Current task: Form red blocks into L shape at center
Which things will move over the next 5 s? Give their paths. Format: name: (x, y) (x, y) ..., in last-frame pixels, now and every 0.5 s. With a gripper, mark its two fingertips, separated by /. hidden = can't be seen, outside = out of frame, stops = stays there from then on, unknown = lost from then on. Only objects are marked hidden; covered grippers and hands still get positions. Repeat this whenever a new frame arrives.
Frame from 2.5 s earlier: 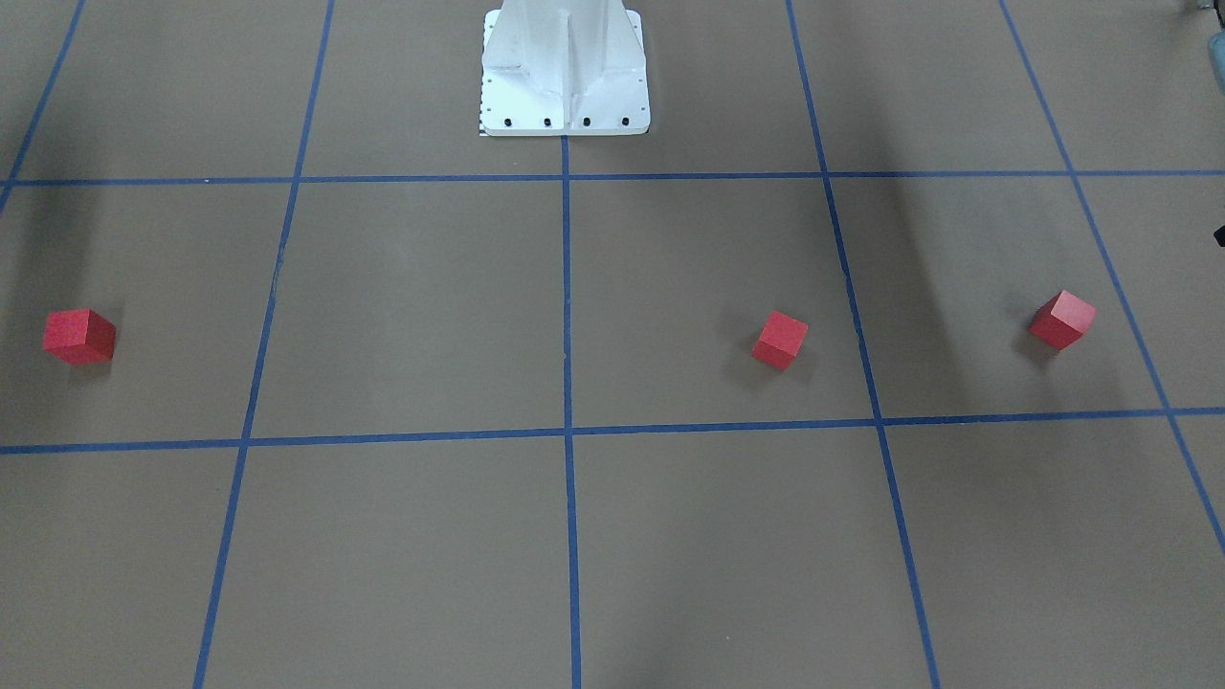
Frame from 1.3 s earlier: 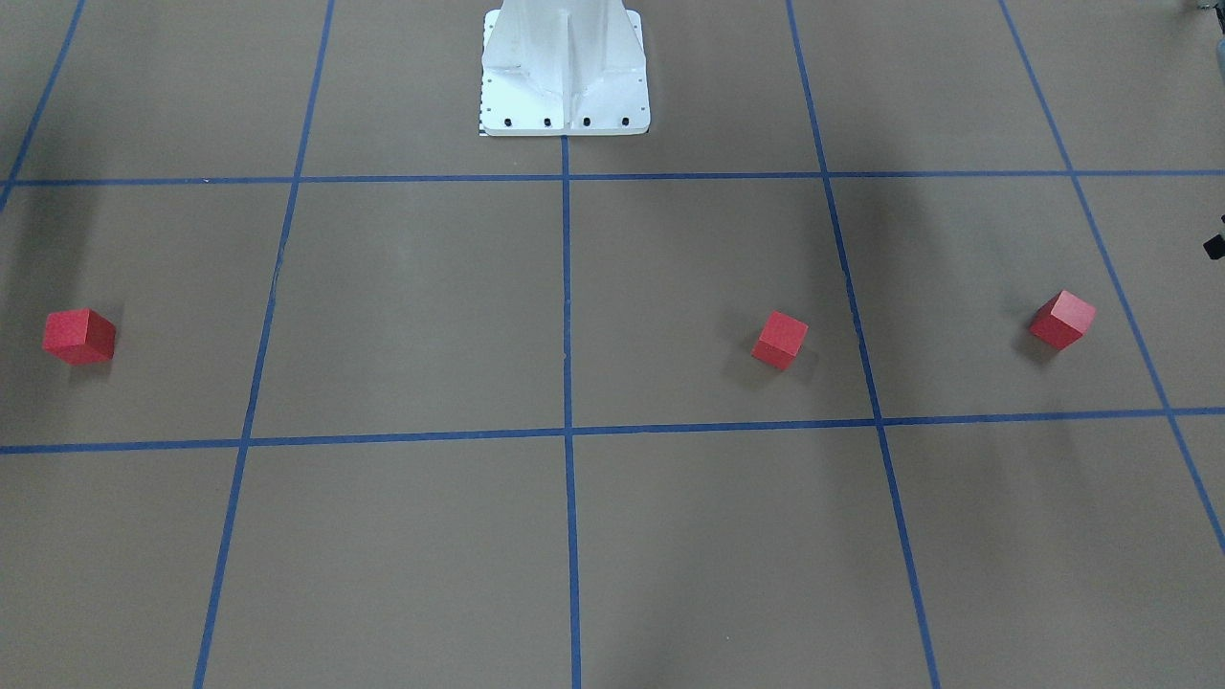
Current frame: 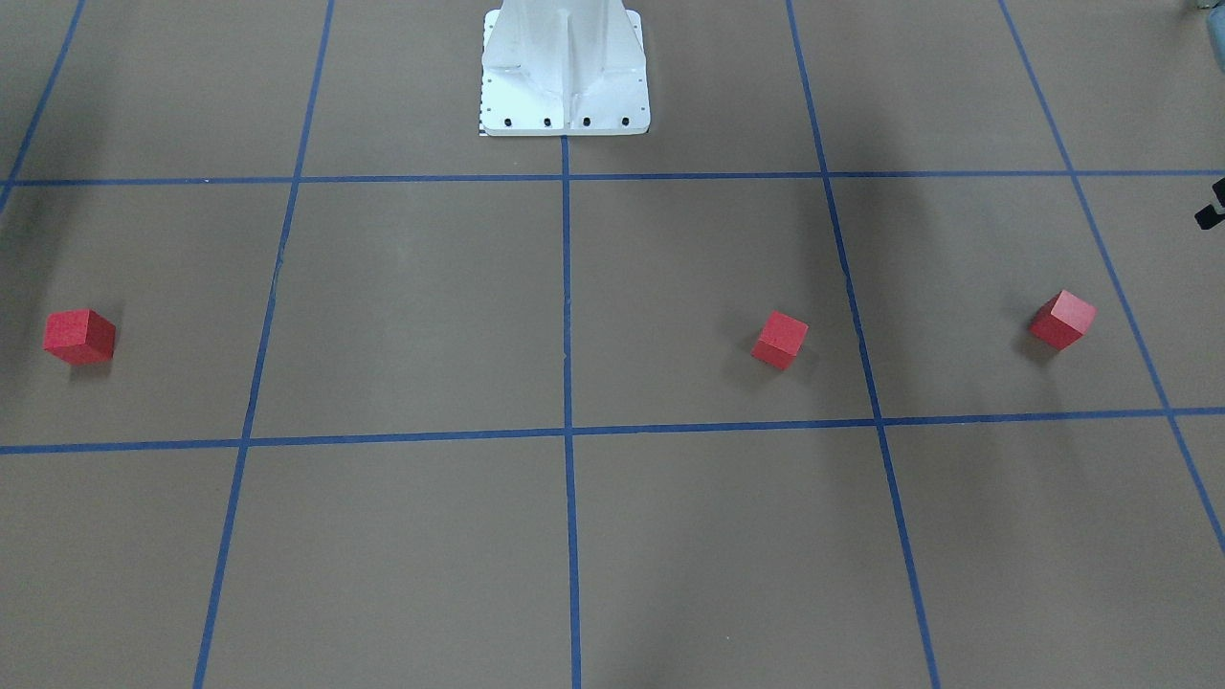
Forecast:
red cube: (79, 337) (79, 337) (79, 337) (89, 341) (103, 345) (117, 350) (277, 332) (441, 314) (536, 304) (555, 304) (570, 305)
robot's left gripper: outside/(1201, 225) outside/(1200, 221) outside/(1199, 220) outside/(1199, 220) outside/(1199, 220) outside/(1199, 220) outside/(1198, 221) outside/(1182, 218) outside/(1176, 220) outside/(1176, 220) (1222, 229)/(1165, 222)
robot's right gripper: outside outside (63, 327)/outside (103, 335)/(32, 349) (97, 335)/(53, 344) (132, 346)/(91, 355) (336, 361)/(295, 366) (503, 325)/(465, 325) (572, 304)/(534, 303) (585, 305)/(549, 303) (589, 308)/(551, 306)

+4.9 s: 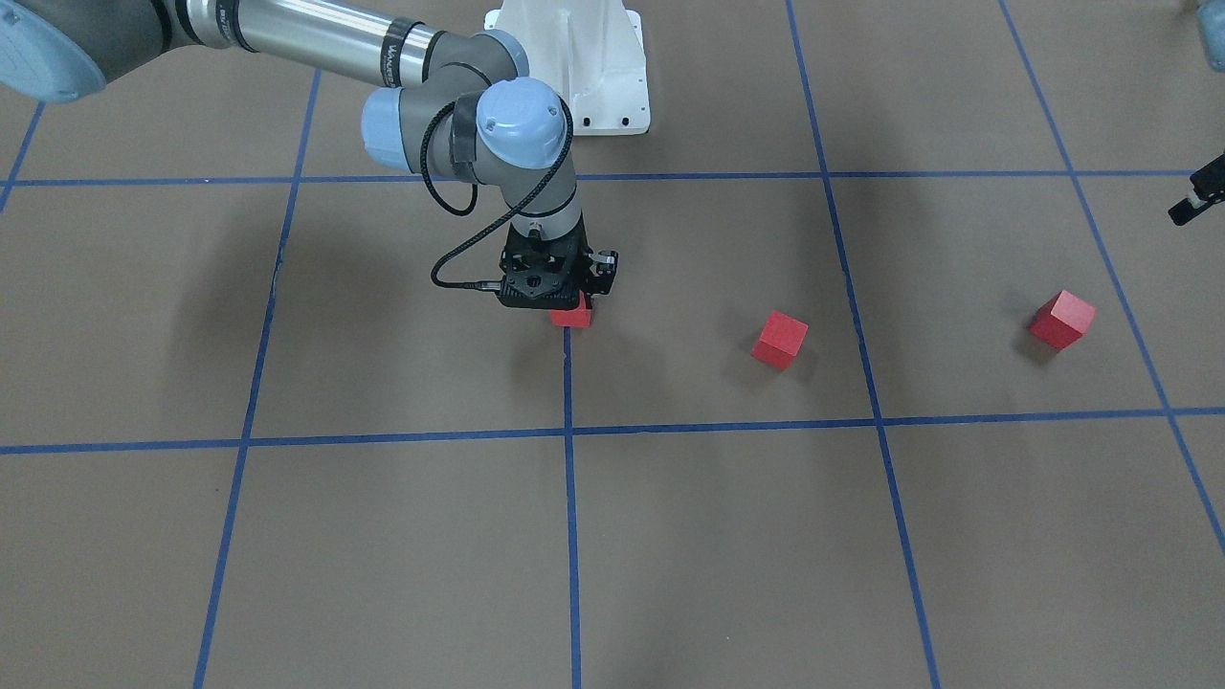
red cube: (779, 341) (779, 341) (779, 341) (779, 341) (779, 341) (779, 341) (754, 337) (719, 331) (662, 340) (601, 354) (578, 347)
robot's left gripper: outside/(1173, 221) (1144, 251)/(1091, 250) (956, 284)/(911, 309) (844, 304)/(803, 341) (816, 318)/(778, 359) (814, 322)/(777, 363) (802, 329)/(777, 358) (761, 333)/(736, 355) (685, 356)/(644, 360) (620, 371)/(580, 367) (588, 354)/(548, 351)
robot's right gripper: (588, 307)/(552, 305) (600, 304)/(540, 304) (548, 298)/(480, 304) (429, 317)/(358, 325) (414, 321)/(342, 329) (409, 321)/(337, 328) (406, 321)/(334, 329) (395, 325)/(322, 332) (332, 336)/(256, 345) (301, 345)/(223, 354) (298, 346)/(219, 356)

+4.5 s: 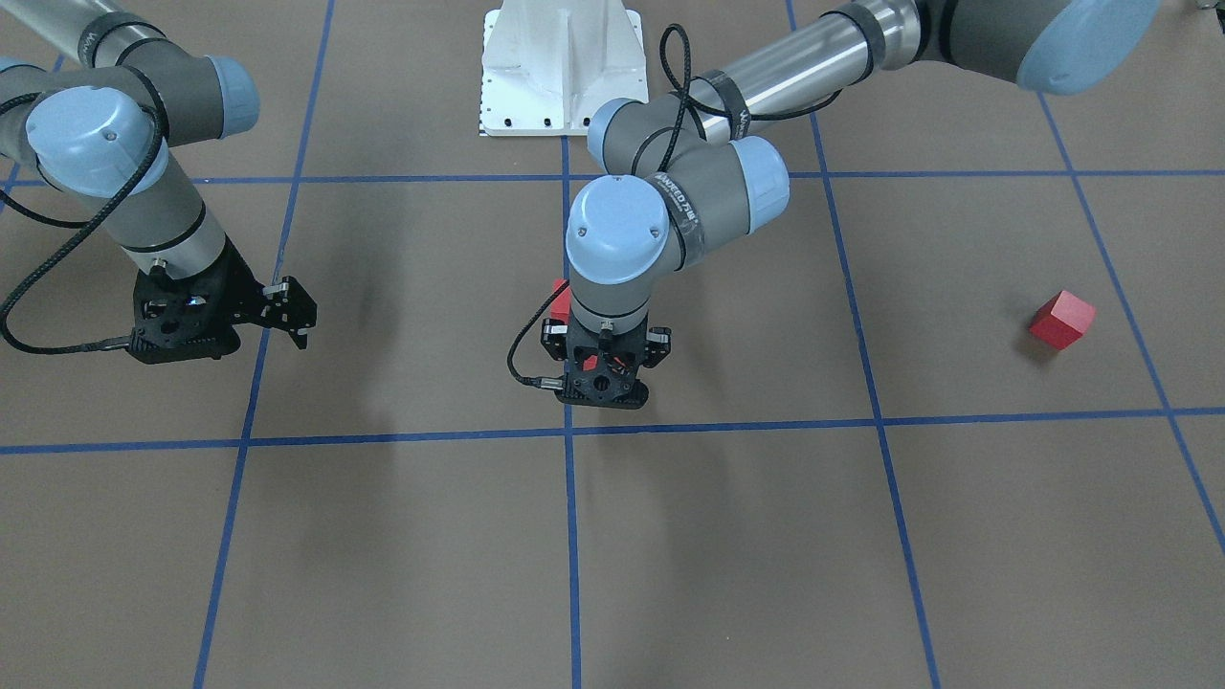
red cube: (603, 354) (580, 347) (564, 342) (564, 339) stops
robot's left gripper: (624, 371)/(583, 367) (589, 355)/(549, 352) (588, 356)/(549, 354) (588, 353)/(549, 351) (586, 347)/(548, 346) (588, 349)/(550, 347) (589, 350)/(551, 348) (590, 350)/(551, 348) (605, 349)/(539, 346) (608, 338)/(536, 336) (760, 312)/(686, 306)
robot's right gripper: (302, 345)/(224, 354) (298, 346)/(219, 356) (298, 346)/(219, 356) (297, 346)/(219, 356) (298, 345)/(220, 355) (299, 345)/(221, 355) (299, 345)/(221, 355) (300, 345)/(221, 355) (300, 346)/(221, 355) (297, 346)/(219, 356) (278, 352)/(198, 361)

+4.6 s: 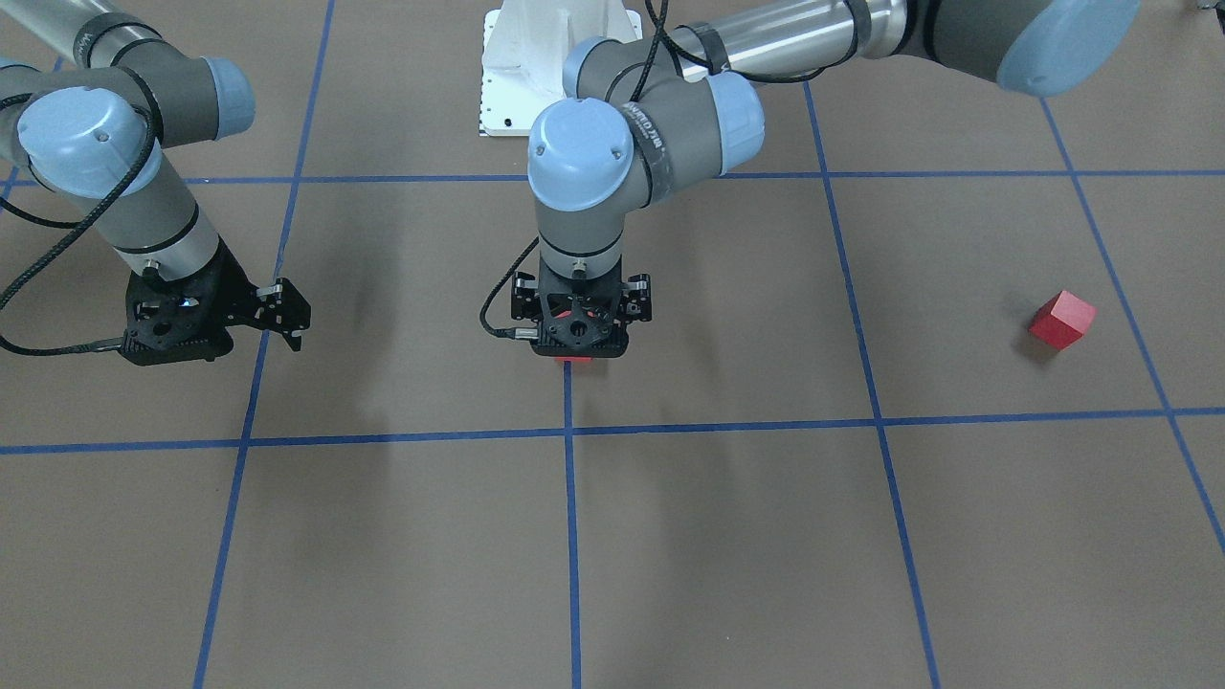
red cube: (1062, 320) (1062, 320) (1062, 320) (1062, 320) (1062, 320) (1061, 320) (1060, 321) (1057, 321) (1014, 314) (888, 324) (755, 334)
robot's left gripper: (619, 332)/(546, 330) (810, 311)/(737, 304) (1064, 336)/(989, 316) (1134, 352)/(1062, 323) (1121, 344)/(1055, 314) (1104, 346)/(1041, 315) (1089, 343)/(1033, 315) (1077, 342)/(1039, 326) (1052, 324)/(1013, 333) (833, 317)/(807, 344) (717, 314)/(707, 349)
robot's right gripper: (295, 347)/(216, 356) (275, 353)/(195, 361) (271, 353)/(190, 360) (273, 352)/(192, 360) (276, 352)/(195, 360) (277, 351)/(196, 359) (277, 351)/(196, 359) (277, 351)/(196, 359) (277, 351)/(196, 359) (270, 354)/(190, 361) (266, 354)/(185, 361)

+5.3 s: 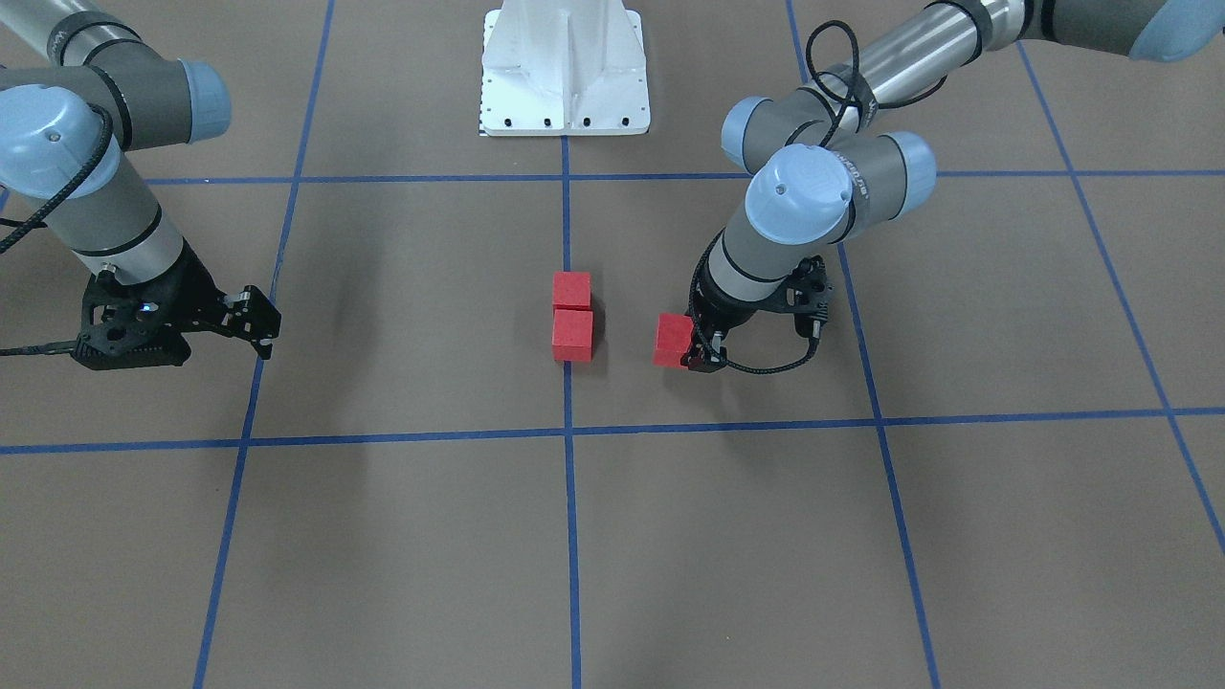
red cube: (676, 341) (653, 340) (629, 339) (621, 339) (616, 340) stops
robot's left gripper: (690, 327)/(688, 363) (652, 328)/(653, 364) (637, 325)/(638, 360) (631, 322)/(633, 357) (626, 325)/(628, 361) stops

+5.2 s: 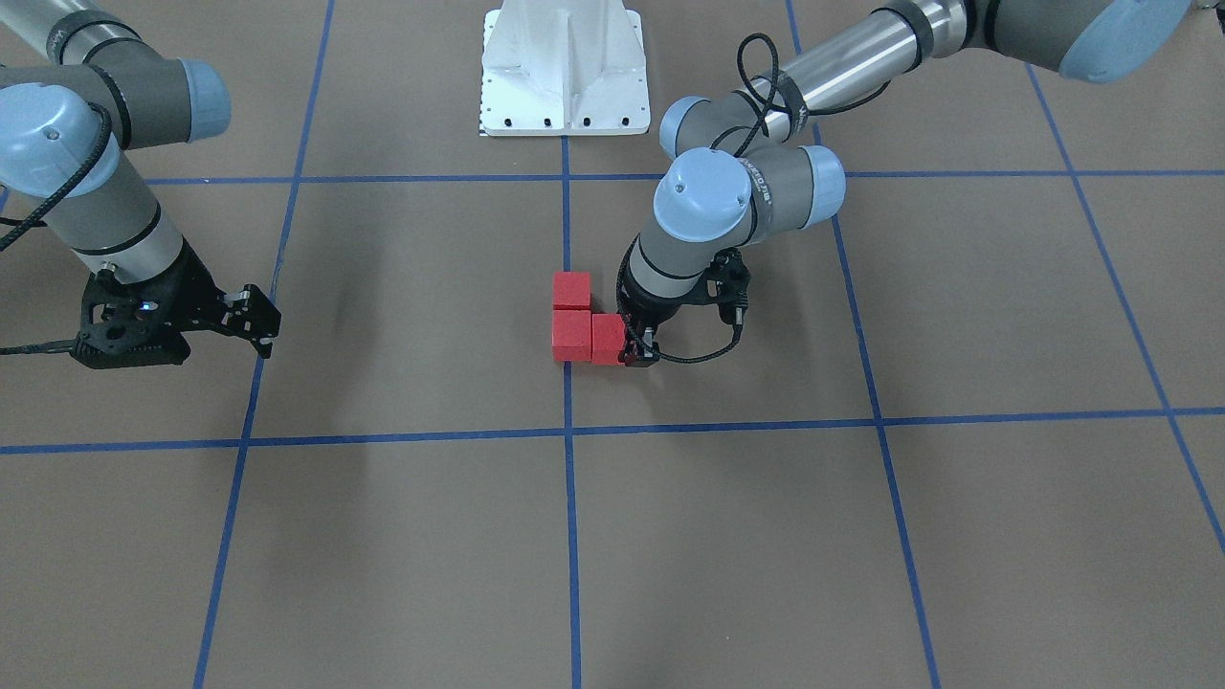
robot's left gripper: (622, 325)/(624, 360) (623, 325)/(624, 360) (622, 325)/(624, 360) (622, 309)/(626, 368) (623, 299)/(625, 359) (719, 252)/(706, 306) (910, 221)/(874, 256) (1111, 230)/(1058, 244) (1223, 244)/(1164, 248) outside/(1189, 249) outside/(1222, 233)
robot's right gripper: (266, 354)/(185, 359) (266, 353)/(186, 359) (267, 354)/(186, 360) (268, 354)/(187, 360) (262, 356)/(180, 362) (208, 366)/(123, 370) (73, 388)/outside outside outside outside outside

